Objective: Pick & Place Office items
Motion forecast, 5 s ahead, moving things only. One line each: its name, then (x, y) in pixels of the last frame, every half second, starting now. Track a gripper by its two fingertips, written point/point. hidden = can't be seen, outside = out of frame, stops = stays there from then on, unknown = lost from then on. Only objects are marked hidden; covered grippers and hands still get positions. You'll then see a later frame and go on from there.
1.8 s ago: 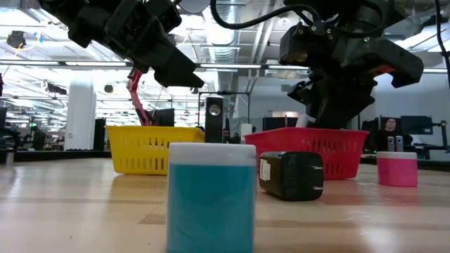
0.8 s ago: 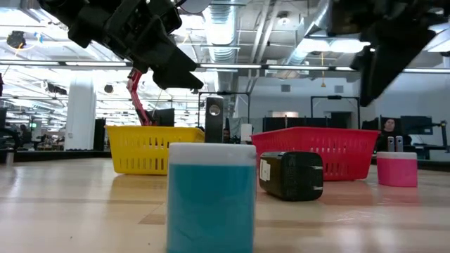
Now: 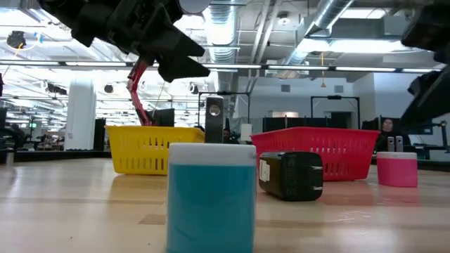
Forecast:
pink and white charger plug: (397, 167) (397, 167) (397, 167) (396, 167) (393, 134) (370, 66) (311, 23) (242, 8) (201, 2) (191, 1) (187, 5)
robot's left gripper: (209, 73)/(202, 56) (215, 60)/(209, 40) (220, 44)/(215, 21) (221, 41)/(216, 17) (221, 40)/(216, 17) (221, 40)/(216, 17) (219, 43)/(208, 28) (217, 22)/(195, 11) (209, 0)/outside (206, 3)/outside (197, 0)/outside
robot's right gripper: (417, 114)/(400, 126) (420, 166)/(397, 167) (421, 194)/(394, 185) (400, 192)/(388, 186) (395, 178)/(388, 176) (402, 65)/(393, 77) (319, 31)/(314, 47) (248, 5)/(244, 24) outside/(206, 12) outside/(198, 7) outside/(197, 14)

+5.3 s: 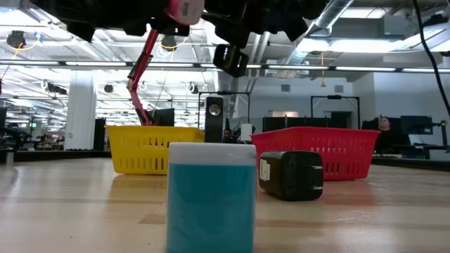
pink and white charger plug: (184, 8) (184, 52) (171, 92) (175, 109) (183, 119) (186, 124) (186, 126) (181, 132) (182, 133) hidden hidden
robot's left gripper: (191, 8)/(172, 3) (186, 31)/(167, 26) (176, 98)/(165, 95) (180, 100)/(175, 99) (187, 121)/(184, 122) (187, 123)/(185, 124) (190, 122)/(189, 123) (185, 132)/(183, 134) (187, 129)/(184, 130) (186, 130)/(184, 131) (184, 143)/(182, 146)
robot's right gripper: outside/(200, 12) (227, 22)/(226, 26) (269, 46)/(268, 49) (266, 86)/(265, 88) (273, 64)/(272, 67) (293, 41)/(292, 43) (294, 46)/(292, 49) stops

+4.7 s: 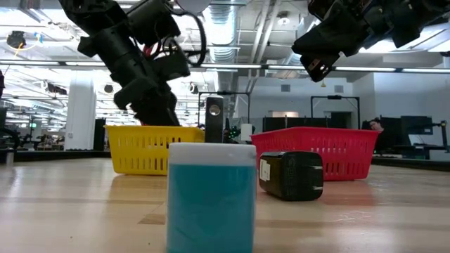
robot's left gripper: (185, 137)/(183, 139) (184, 142)/(181, 145) (190, 120)/(187, 120) (204, 79)/(196, 69) (206, 75)/(195, 60) (209, 69)/(198, 53) stops
robot's right gripper: (294, 47)/(293, 49) (294, 47)/(293, 49) (292, 42)/(290, 45) (314, 38)/(313, 41) (343, 37)/(342, 41) (381, 86)/(383, 114) (322, 95)/(337, 142) (314, 121)/(335, 146) (306, 184)/(329, 195) (289, 181)/(315, 190) (250, 183)/(279, 180)

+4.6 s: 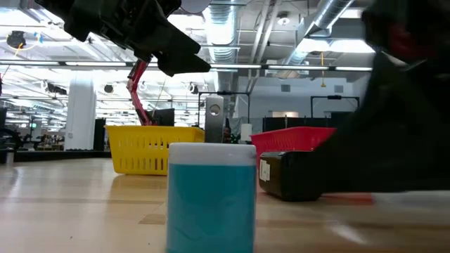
black power adapter: (291, 176) (289, 176) (288, 176) (288, 143) (281, 84) (250, 65) (225, 60) (223, 62) (220, 58) (216, 49) hidden
robot's left gripper: (210, 67)/(199, 51) (210, 67)/(199, 51) (210, 67)/(199, 51) (210, 67)/(199, 51) (207, 69)/(196, 47) (209, 69)/(199, 54) (220, 76)/(213, 63) (223, 69)/(219, 58) (223, 69)/(220, 63) (221, 65)/(215, 58) outside
robot's right gripper: (280, 176)/(306, 181) (255, 187)/(282, 182) (260, 183)/(286, 178) (271, 181)/(284, 179) (304, 62)/(311, 75) (251, 69)/(257, 76) (227, 65)/(231, 71) (225, 66)/(229, 71) (225, 66)/(229, 71) (264, 58)/(266, 67) outside/(263, 30)

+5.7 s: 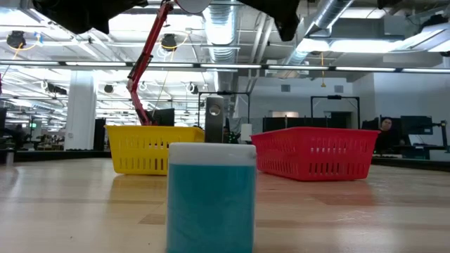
robot's right gripper: outside outside outside outside outside outside outside outside/(215, 7) outside/(214, 6) outside outside

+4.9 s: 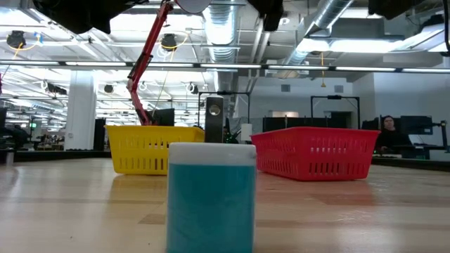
pink and white charger plug: hidden hidden hidden hidden hidden (219, 61) (218, 69) (216, 82) (215, 95) stops
black power adapter: hidden hidden hidden hidden hidden (219, 61) (218, 69) (216, 82) (215, 95) stops
robot's left gripper: outside outside outside outside outside (210, 23)/(190, 21) (203, 61)/(206, 78) (212, 62)/(213, 84) (232, 70)/(231, 97) (225, 78)/(224, 100) (223, 85)/(223, 98)
robot's right gripper: outside outside outside outside outside (212, 18)/(216, 41) (224, 68)/(233, 80) (227, 78)/(236, 88) (222, 94)/(233, 103) (220, 94)/(231, 102) (219, 91)/(230, 100)

